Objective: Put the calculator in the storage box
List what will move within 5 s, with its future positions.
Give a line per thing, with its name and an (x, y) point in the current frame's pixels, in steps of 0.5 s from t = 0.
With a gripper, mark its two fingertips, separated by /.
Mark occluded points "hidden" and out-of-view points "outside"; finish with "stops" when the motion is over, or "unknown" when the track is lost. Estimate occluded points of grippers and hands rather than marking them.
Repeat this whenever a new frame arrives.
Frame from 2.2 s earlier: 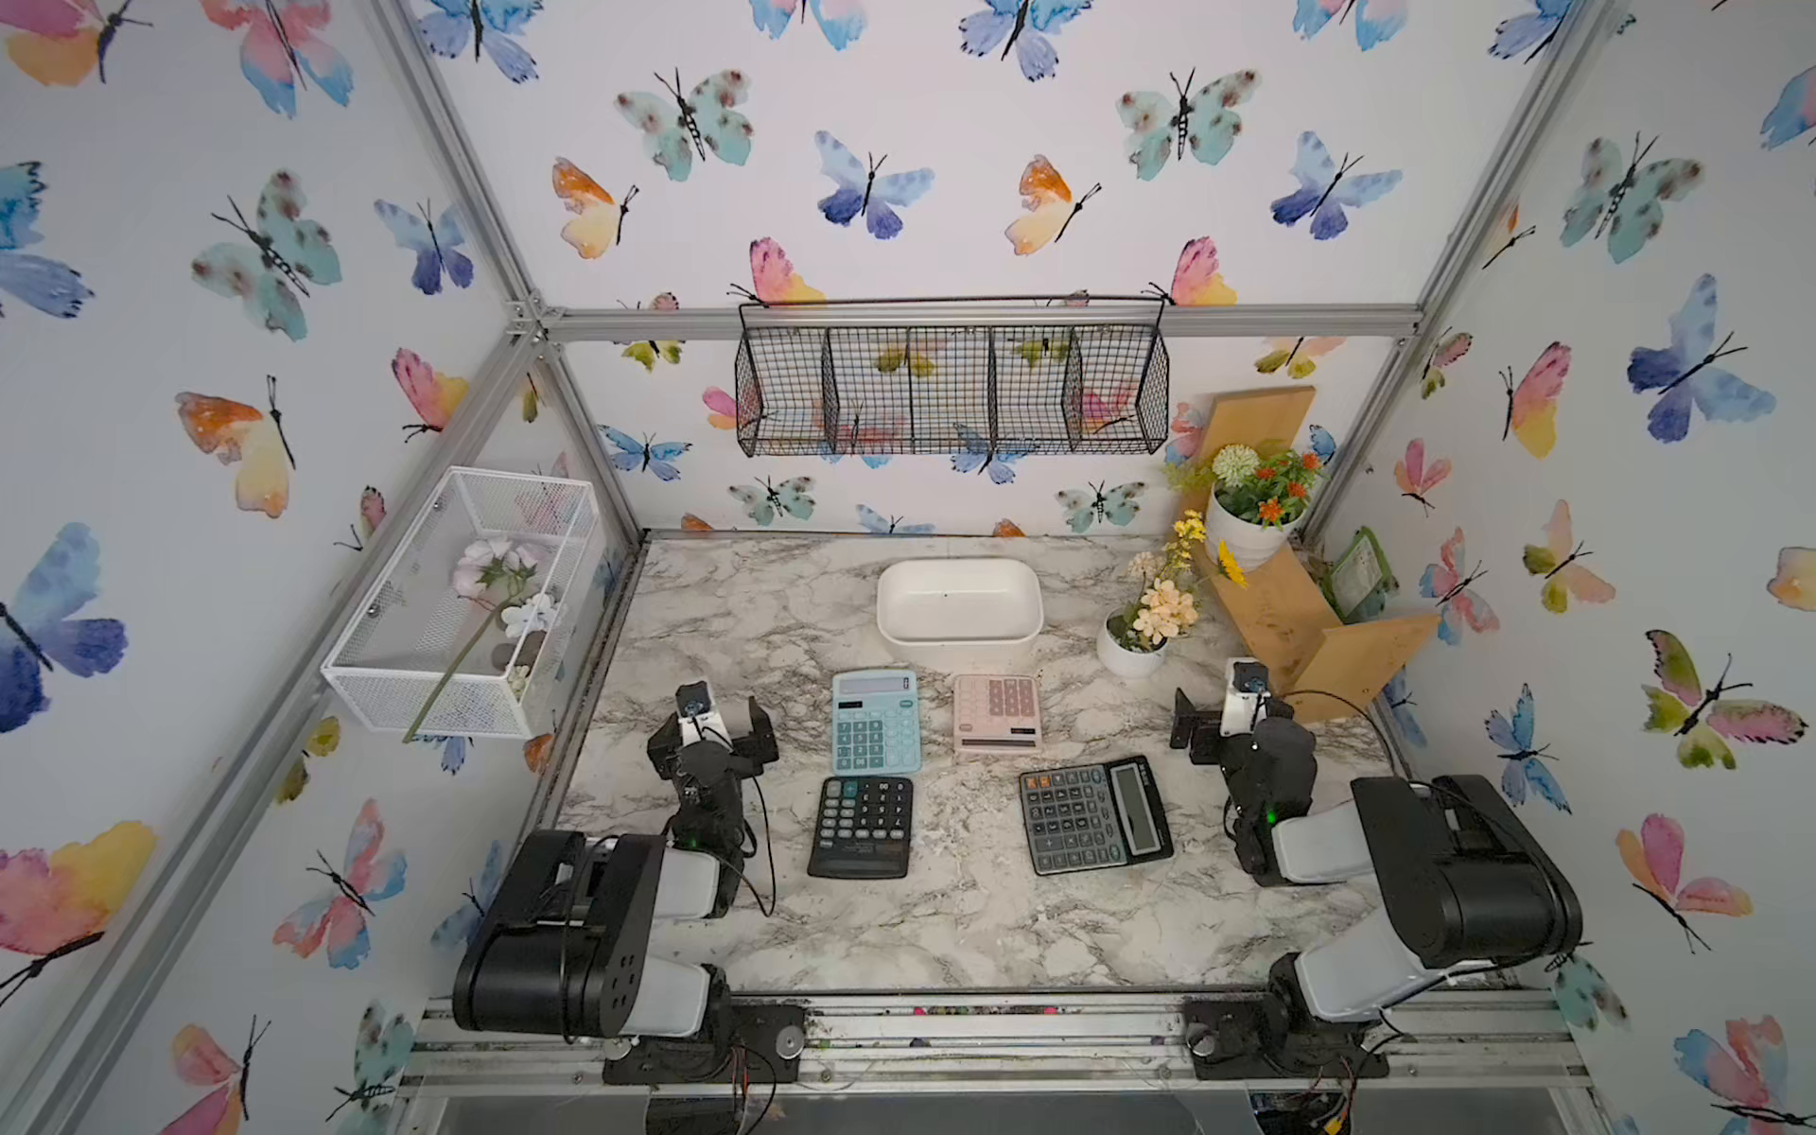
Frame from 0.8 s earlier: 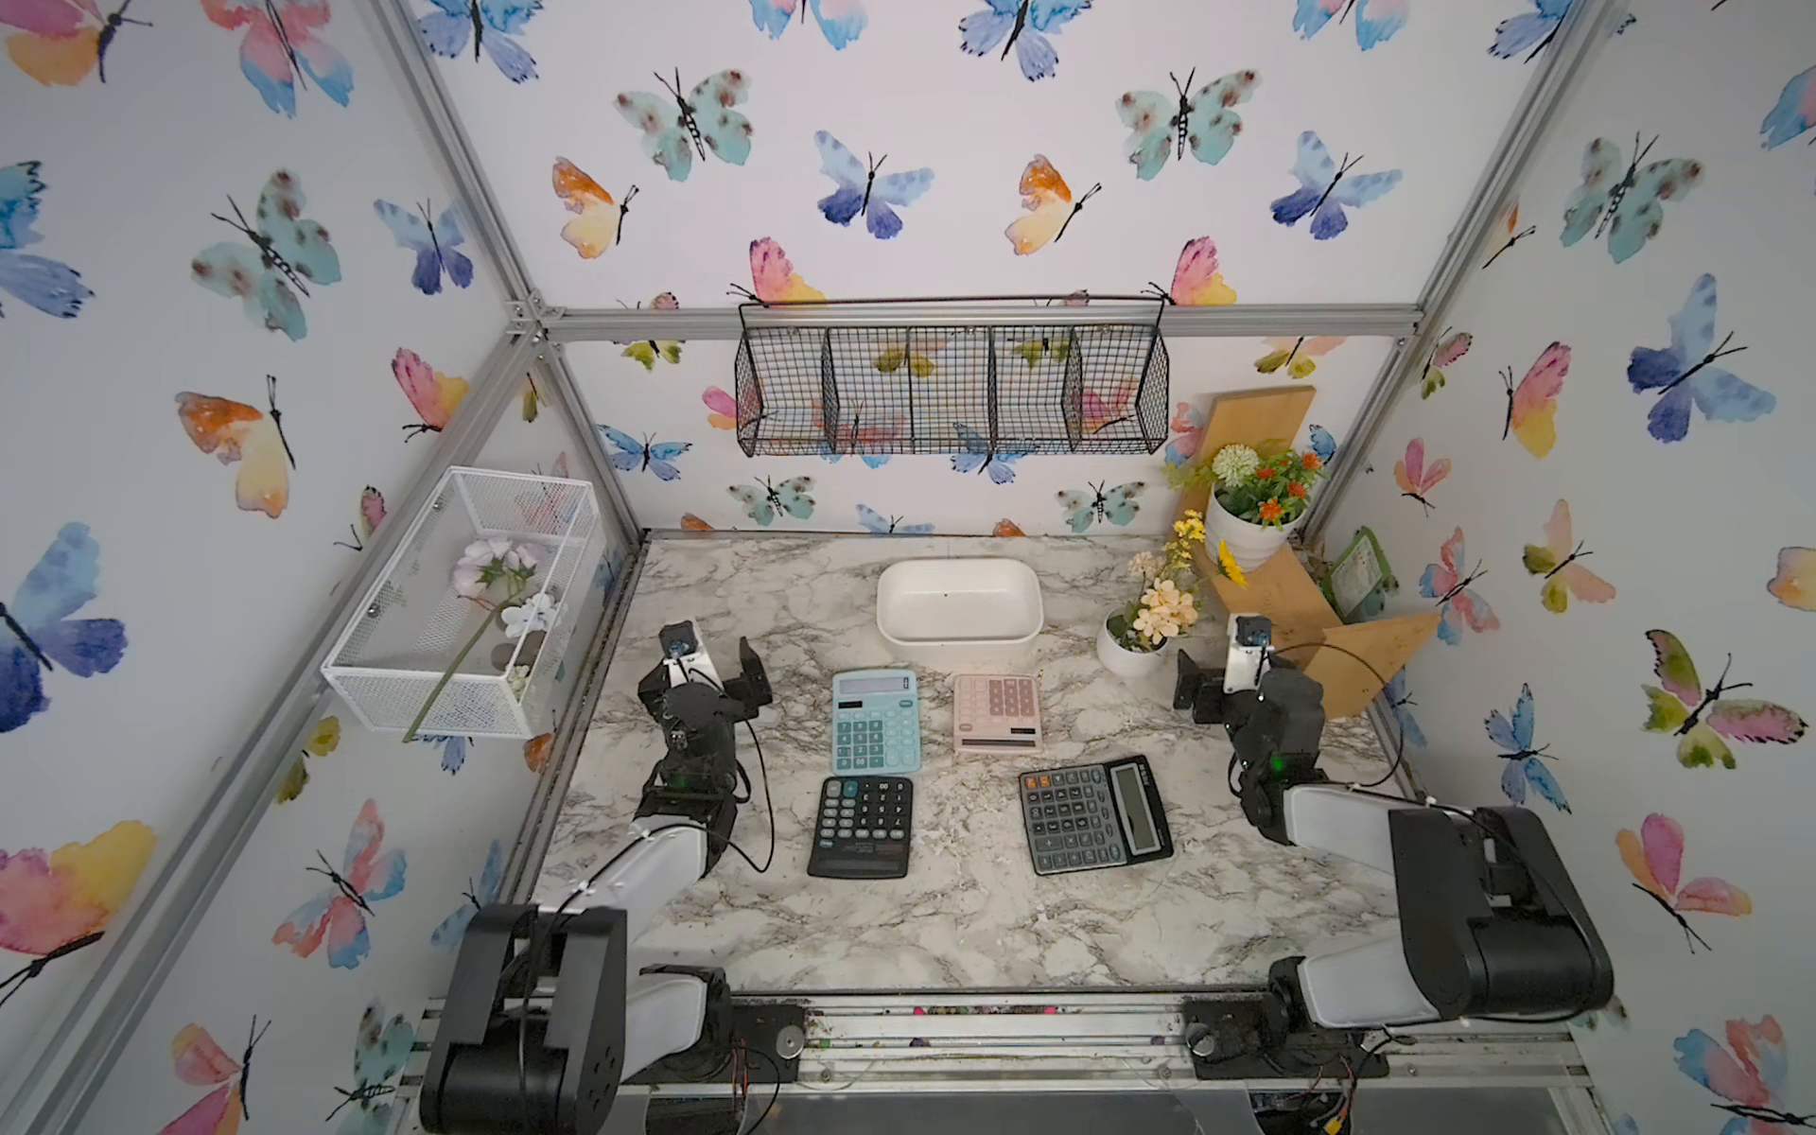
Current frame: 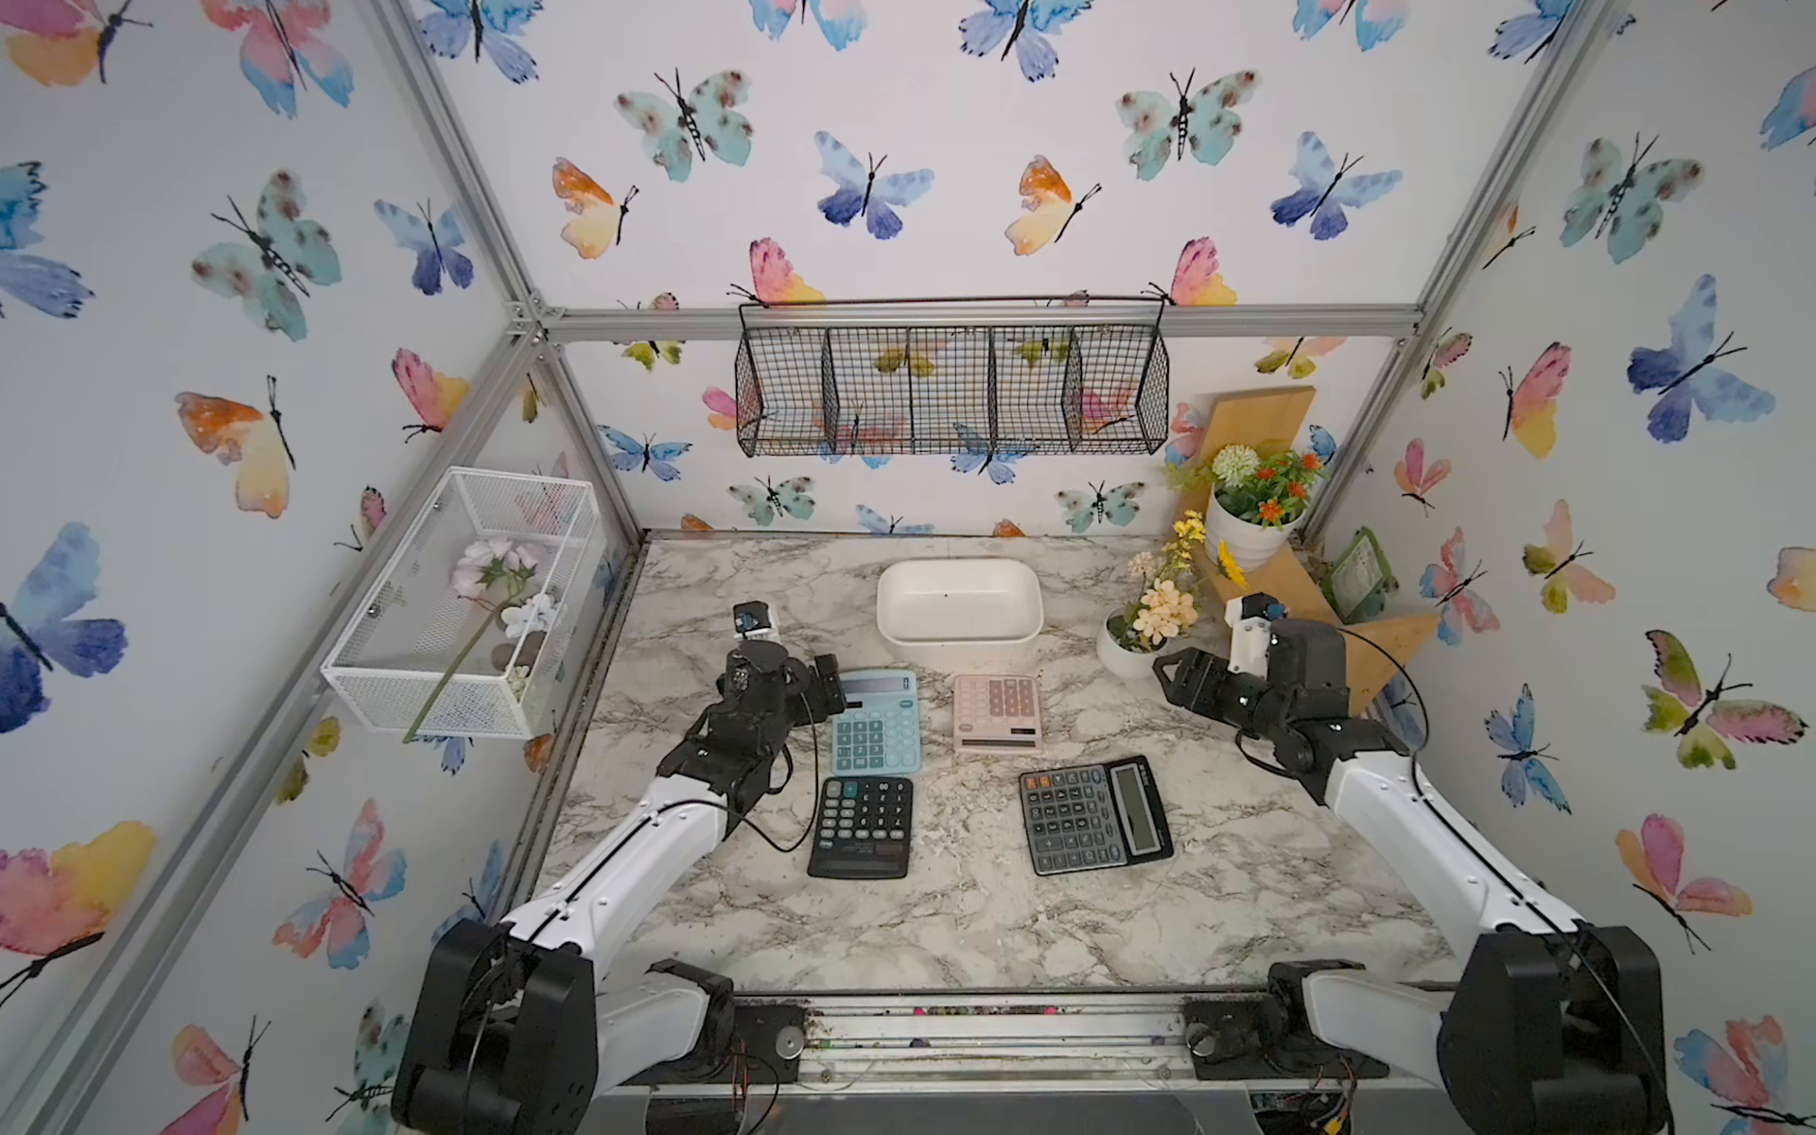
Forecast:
white pot with peach and yellow flowers: (1146, 619) (1146, 619) (1144, 613) (1138, 612) (1146, 596) (1187, 573) (1247, 565) (1301, 561) stops
robot's right gripper: (1160, 663)/(1197, 677) (1146, 650)/(1169, 672) (1140, 627)/(1164, 649) (1145, 635)/(1164, 649) (1169, 631)/(1171, 632) (1208, 586)/(1211, 587) (1292, 550)/(1294, 551) (1339, 593)/(1341, 593) (1332, 609)/(1341, 612) (1328, 593)/(1367, 606) (1329, 580)/(1377, 598)

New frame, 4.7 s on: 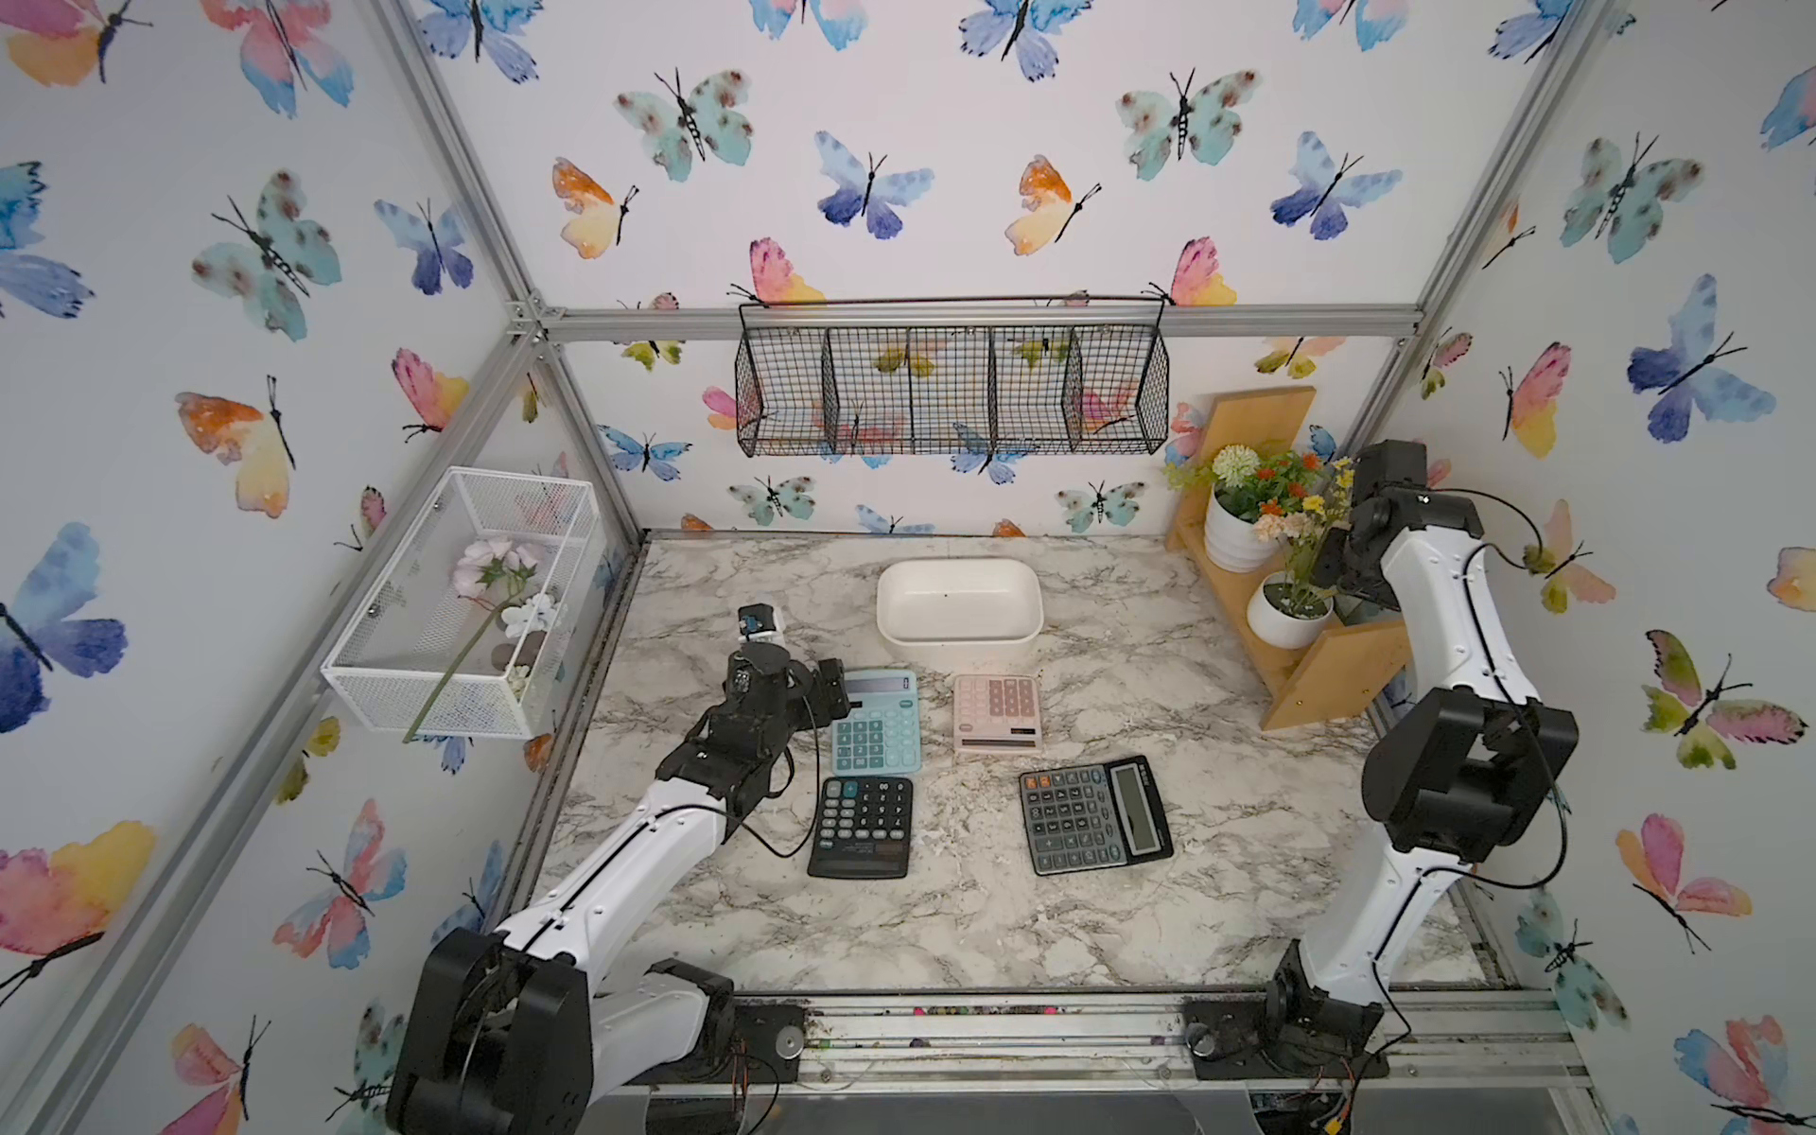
large gray calculator: (1095, 814) (1095, 814) (1095, 814) (1095, 814) (1085, 812) (1072, 808) (1064, 806) (1068, 799) (1074, 789) (1096, 711) (1058, 615)
robot's right gripper: (1341, 578)/(1387, 594) (1292, 585)/(1340, 604) (1155, 692)/(1199, 704) (1125, 735)/(1165, 748) (1120, 775)/(1160, 789) (1123, 793)/(1140, 800) (1115, 786)/(1137, 795) (1097, 802)/(1118, 813) (1102, 791)/(1107, 794) (1146, 732)/(1152, 733) (1096, 609)/(1101, 610)

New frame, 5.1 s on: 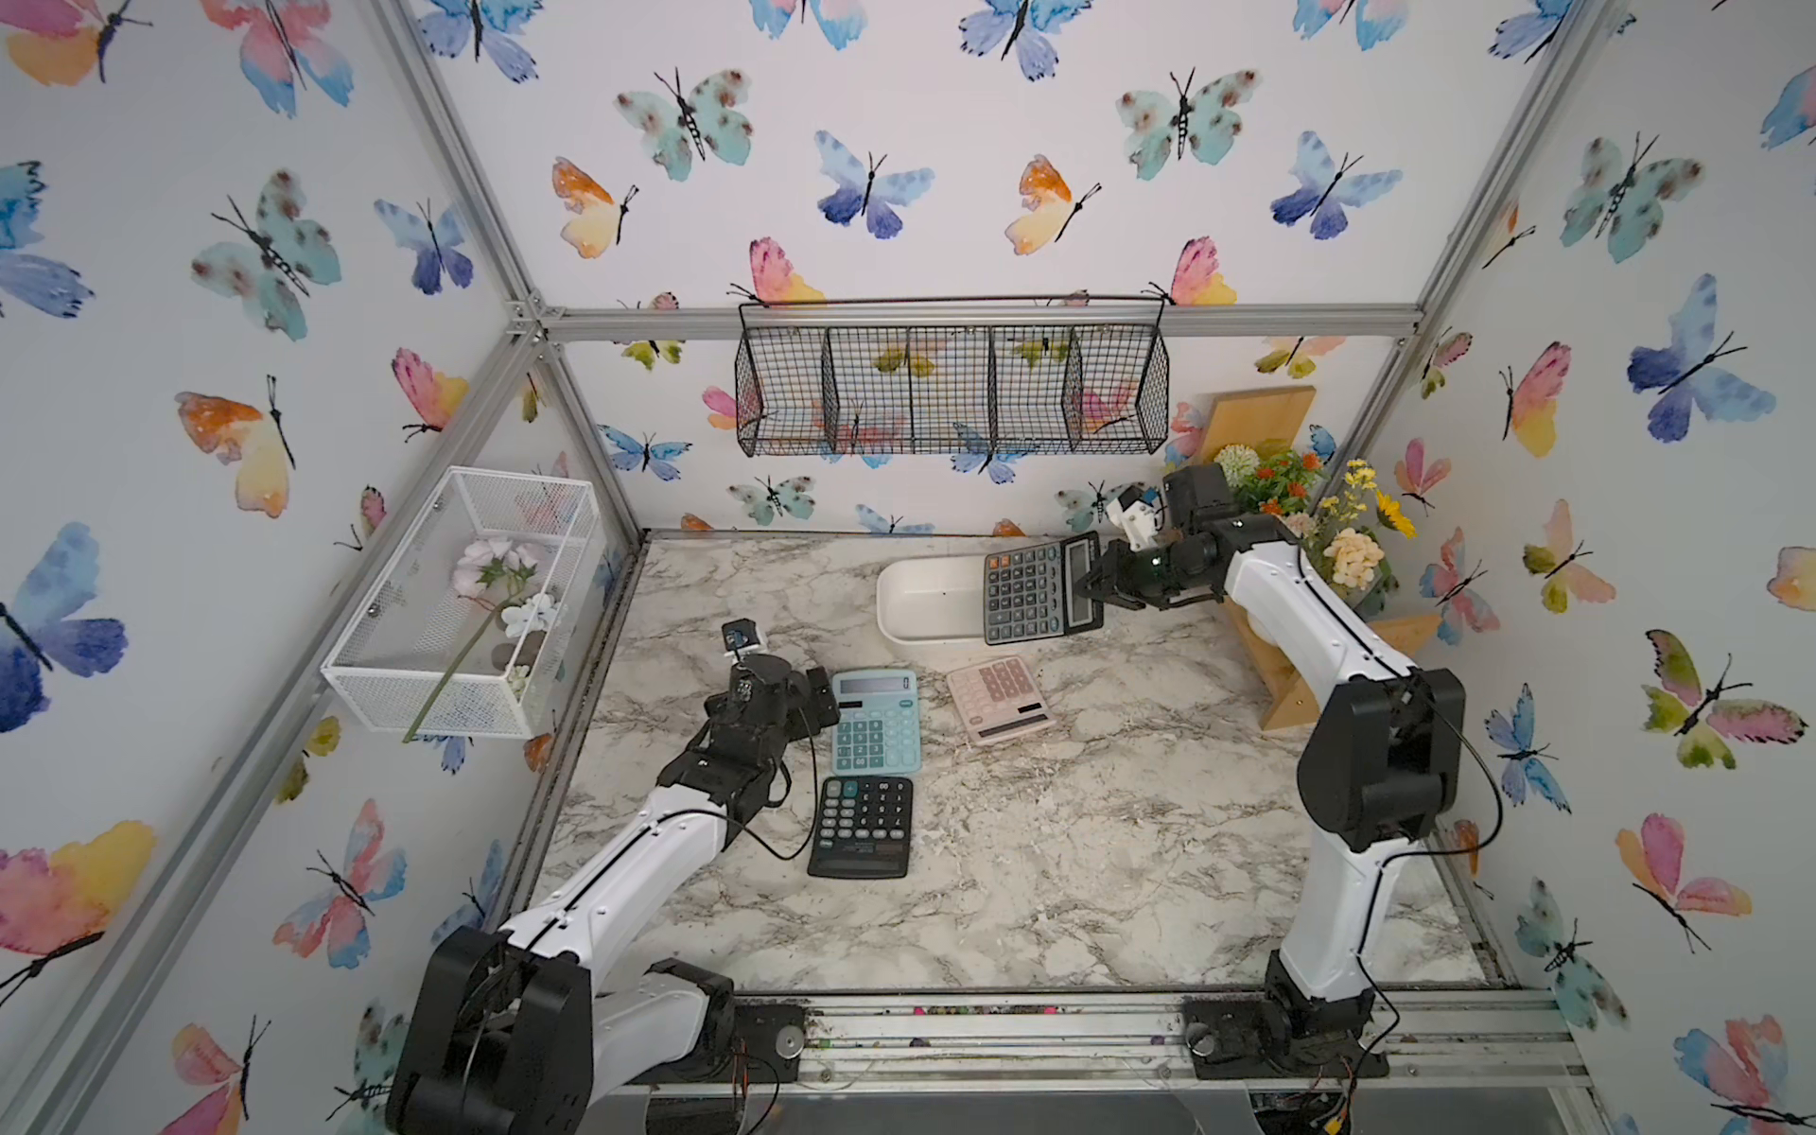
large gray calculator: (1041, 590) (999, 588) (990, 597) (978, 605) (962, 610) stops
robot's right gripper: (1078, 587)/(1083, 588) (1028, 577)/(1032, 579) (1019, 593)/(1024, 595) (1000, 597)/(1023, 605) (1057, 580)/(1094, 588) (1004, 694)/(1042, 719) (969, 689)/(999, 724) (986, 718)/(1011, 755) (1002, 713)/(1018, 742) (1010, 717)/(1018, 731) (1034, 713)/(1038, 718)

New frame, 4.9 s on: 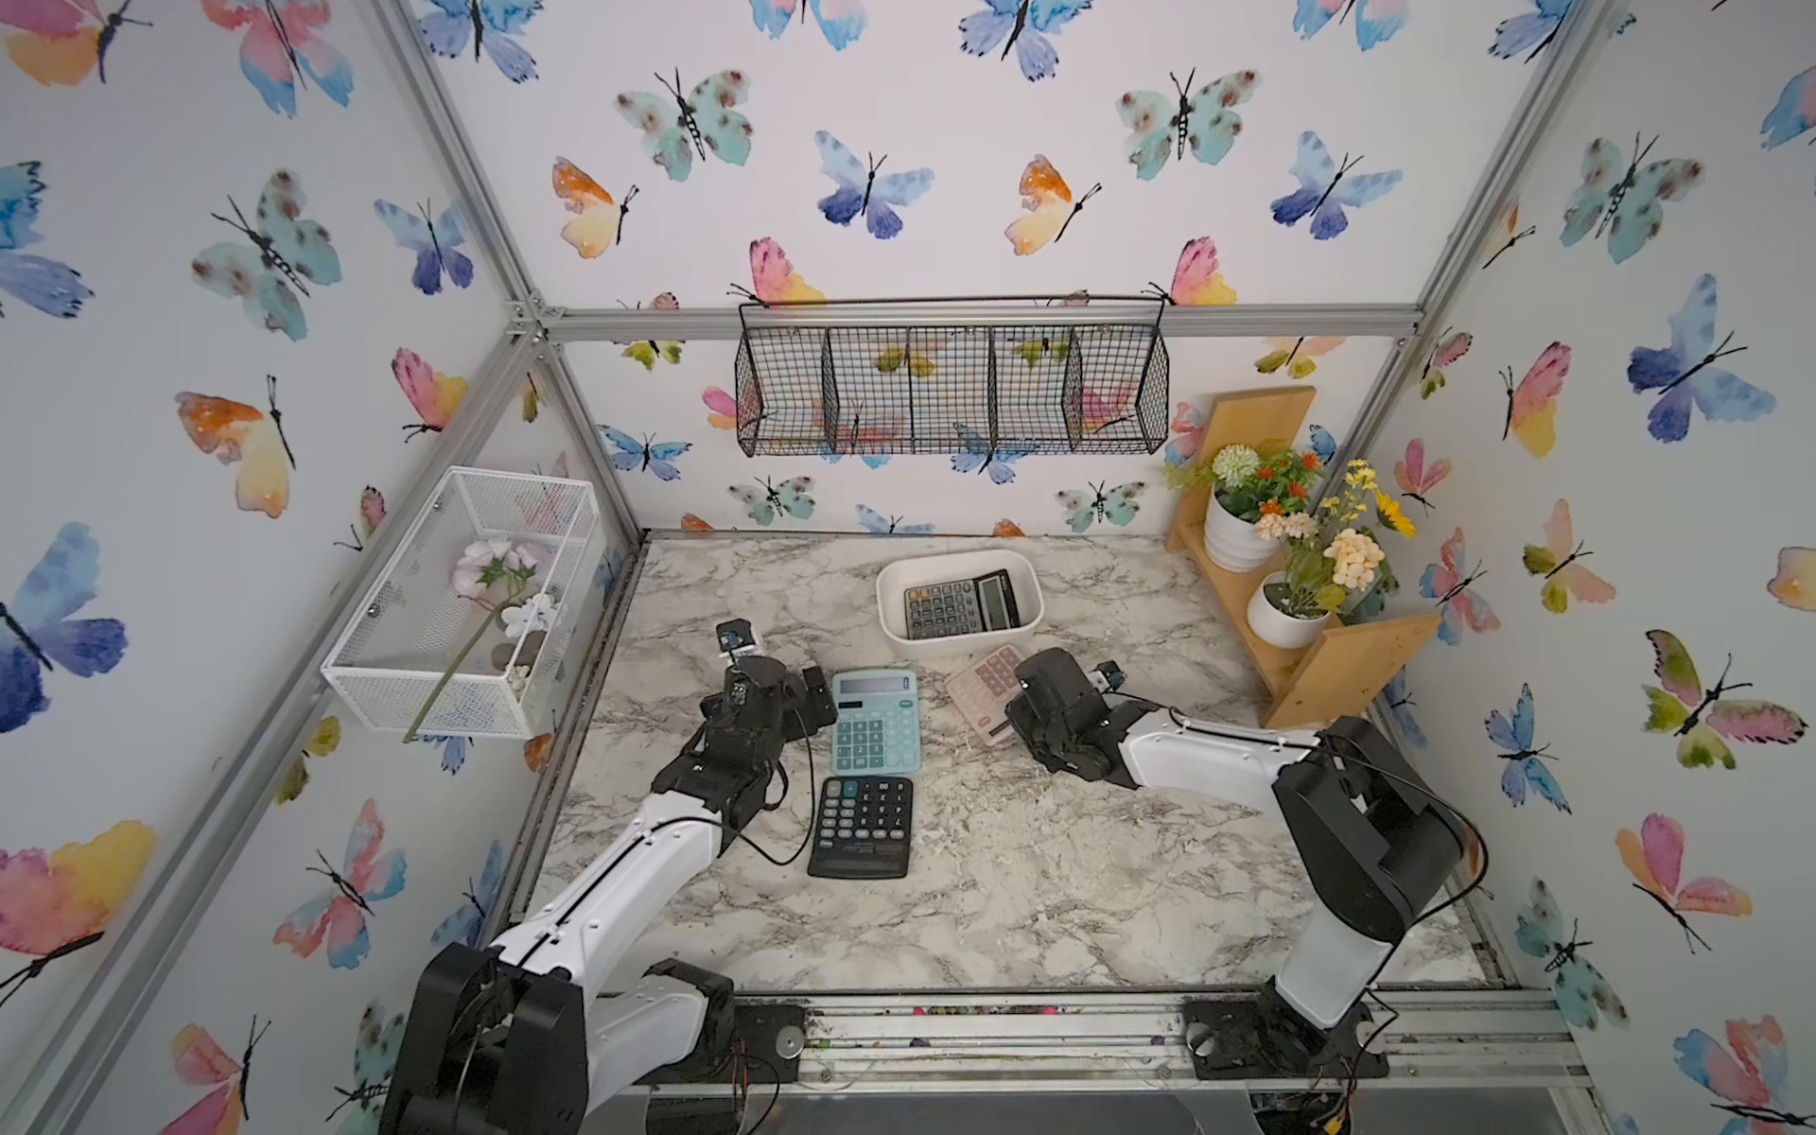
pink calculator: (1002, 692) (1024, 725) (1028, 680) (989, 600) (963, 564) (957, 598) (961, 611) stops
robot's left gripper: (748, 693)/(819, 674) (747, 693)/(819, 673) (748, 693)/(819, 673) (747, 693)/(819, 673) (747, 693)/(819, 674) (747, 693)/(819, 674) (747, 693)/(819, 673) (746, 695)/(817, 675) (745, 697)/(817, 676) (739, 706)/(810, 683) (713, 719)/(782, 686)
robot's right gripper: (1022, 707)/(1026, 713) (1052, 731)/(1058, 734) (1064, 696)/(1071, 696) (1022, 590)/(1027, 590) (990, 554)/(995, 554) (986, 586)/(990, 586) (988, 603)/(992, 604) (980, 614)/(985, 616) (987, 597)/(1015, 608) (924, 686)/(952, 674) (881, 878)/(898, 832)

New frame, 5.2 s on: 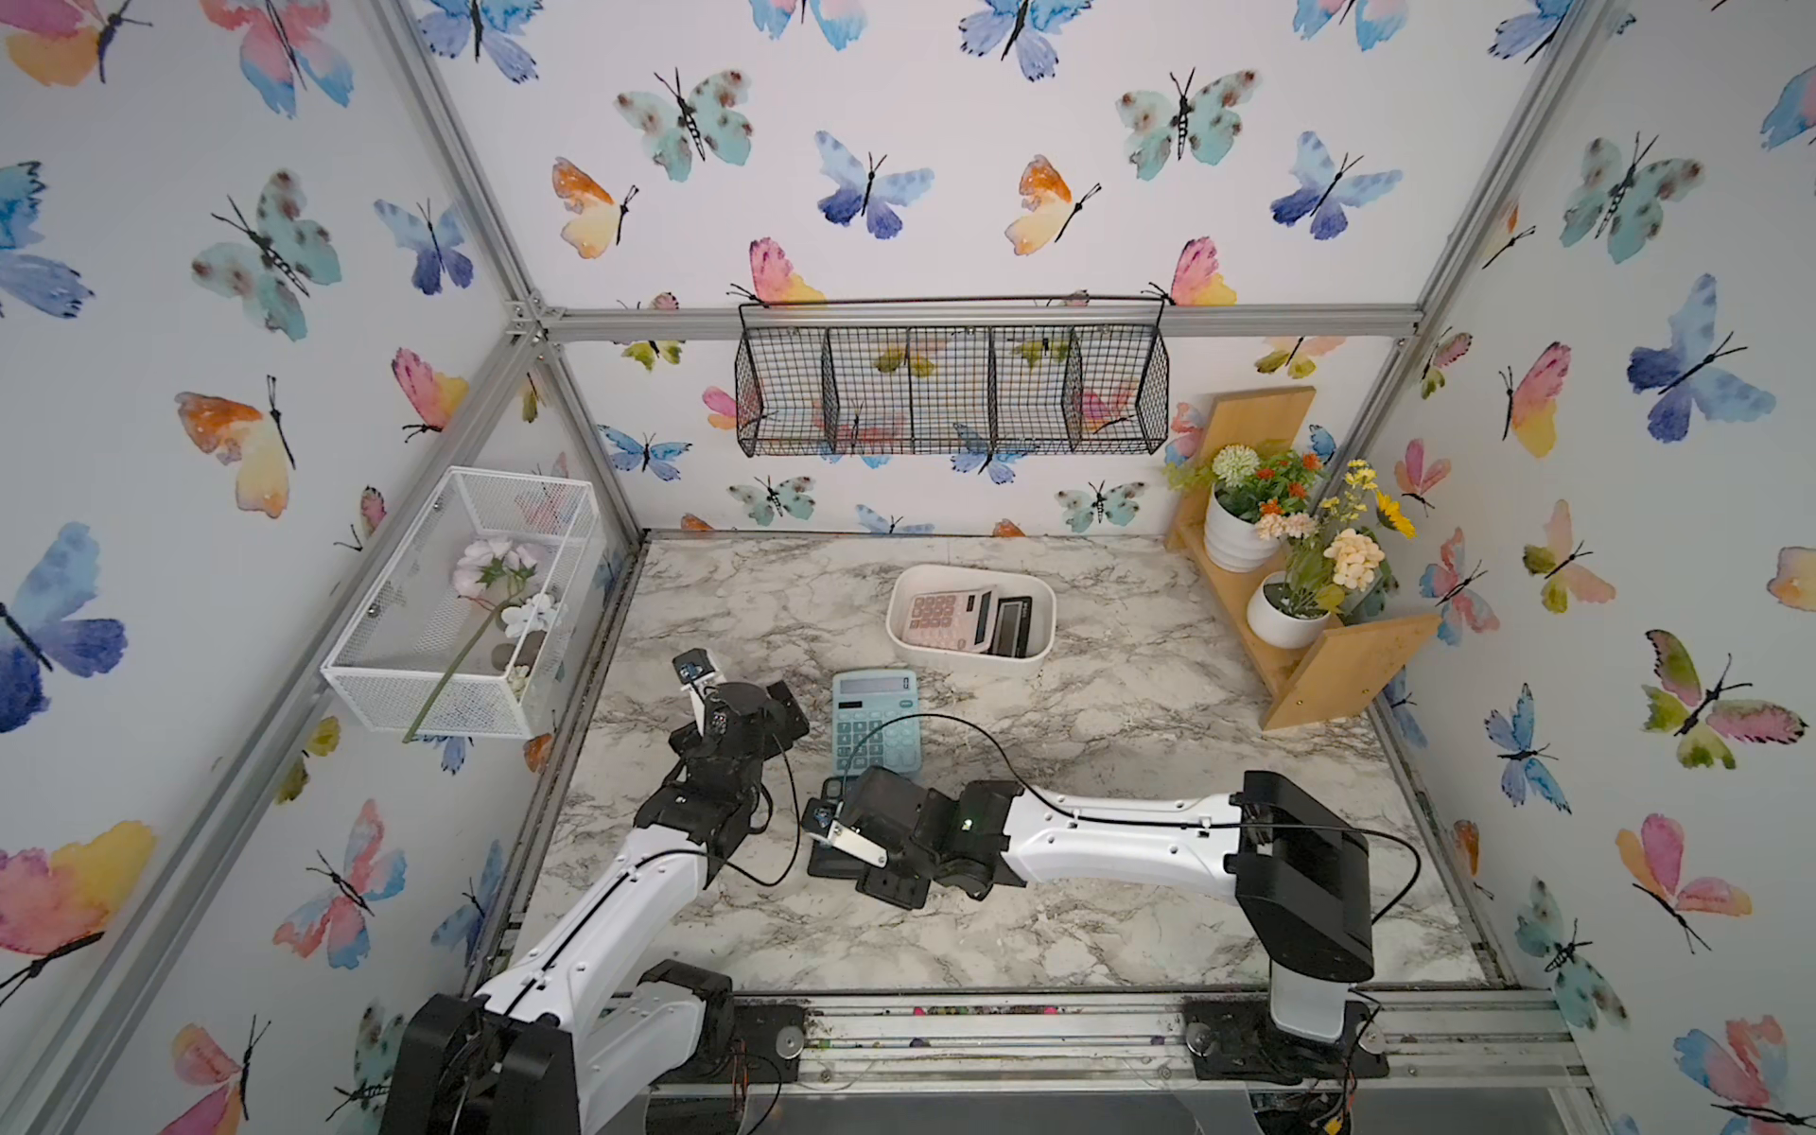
black calculator: (863, 826) (863, 826) (863, 826) (866, 823) (922, 814) stops
robot's right gripper: (867, 875)/(883, 825) (852, 867)/(865, 822) (846, 891)/(857, 844) (850, 872)/(855, 852) (936, 869)/(941, 844) (912, 839)/(943, 797) (929, 860)/(962, 869) (884, 858)/(909, 889) (891, 843)/(909, 877) (915, 849)/(932, 879) (923, 848)/(929, 859)

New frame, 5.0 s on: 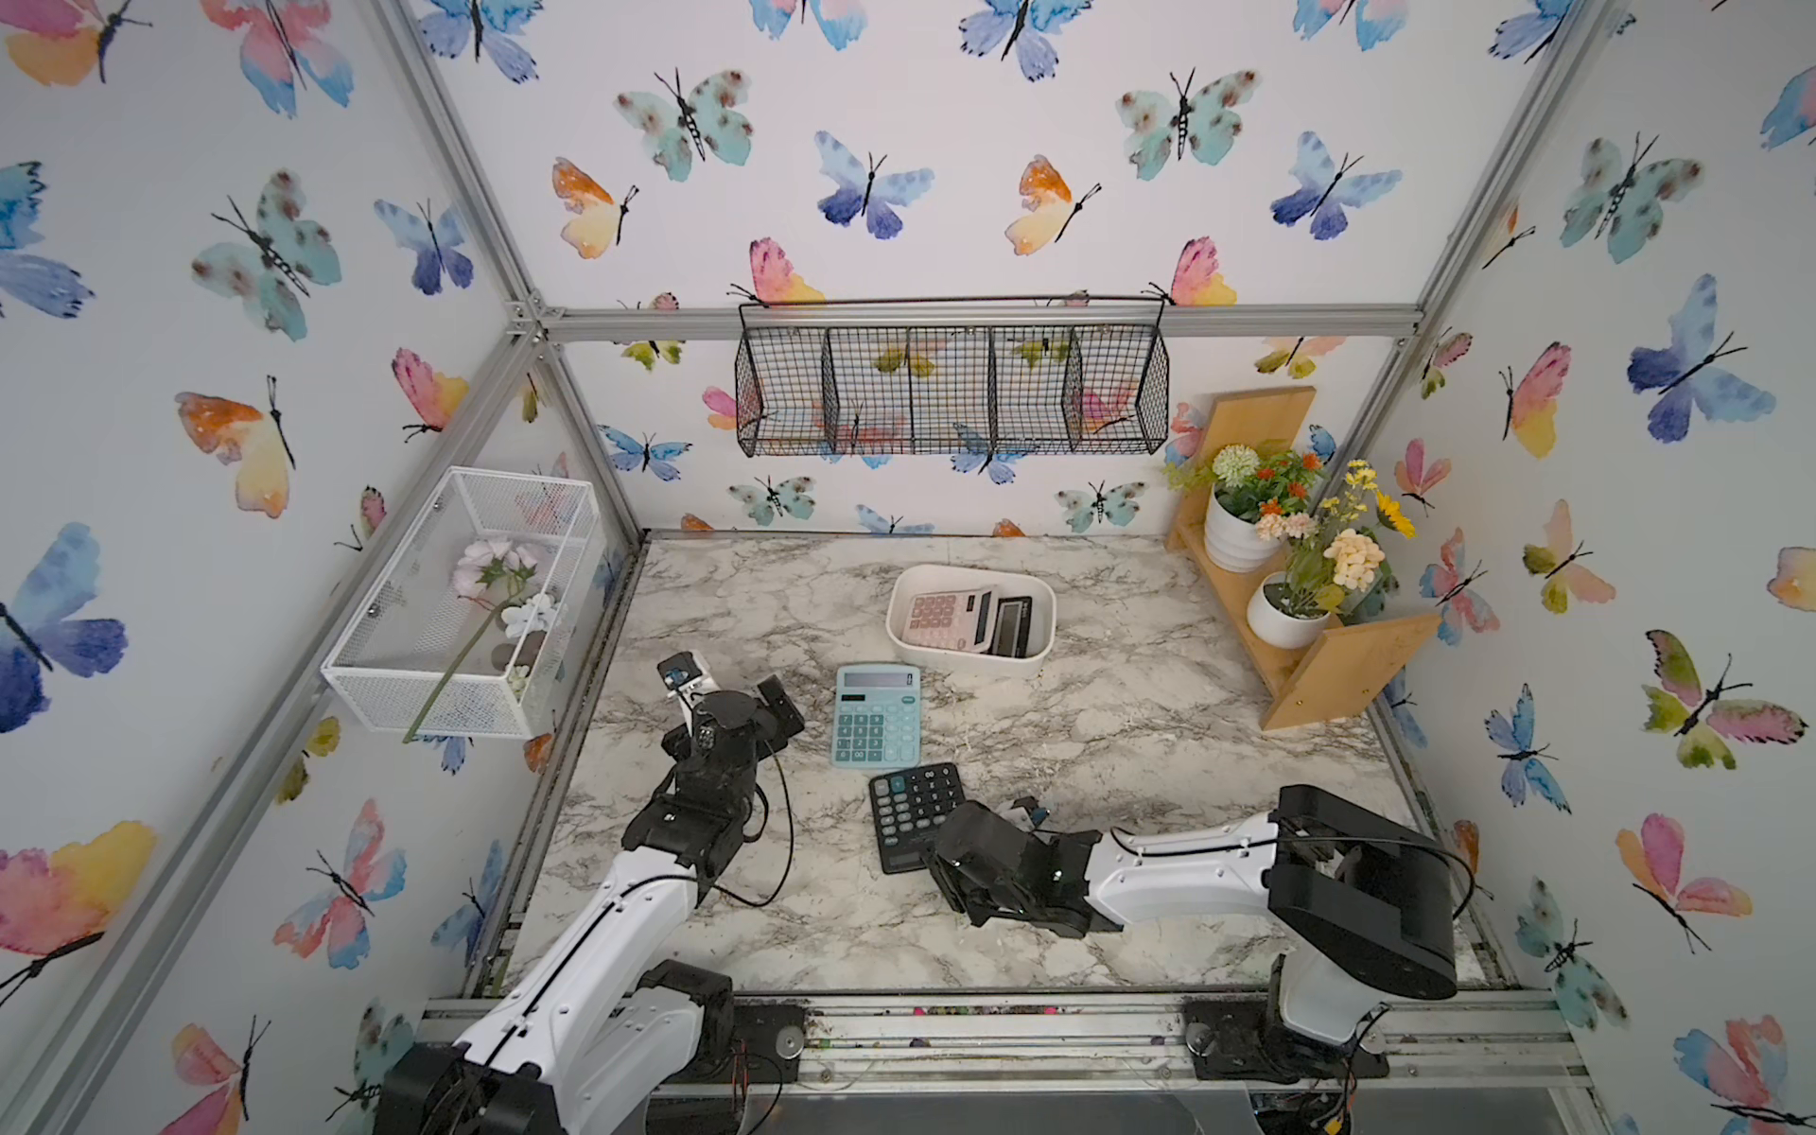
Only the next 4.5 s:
black calculator: (922, 817) (958, 800) (994, 743) (975, 672) (963, 602) (949, 586) (959, 596) (958, 607) stops
robot's right gripper: (923, 849)/(931, 864) (987, 821)/(991, 826) (1008, 768)/(1013, 770) (1018, 675)/(1023, 676) (978, 594)/(983, 595) (979, 586)/(984, 588) (994, 598)/(998, 600) (988, 607)/(992, 609) (976, 613)/(980, 616) (968, 606)/(987, 618)

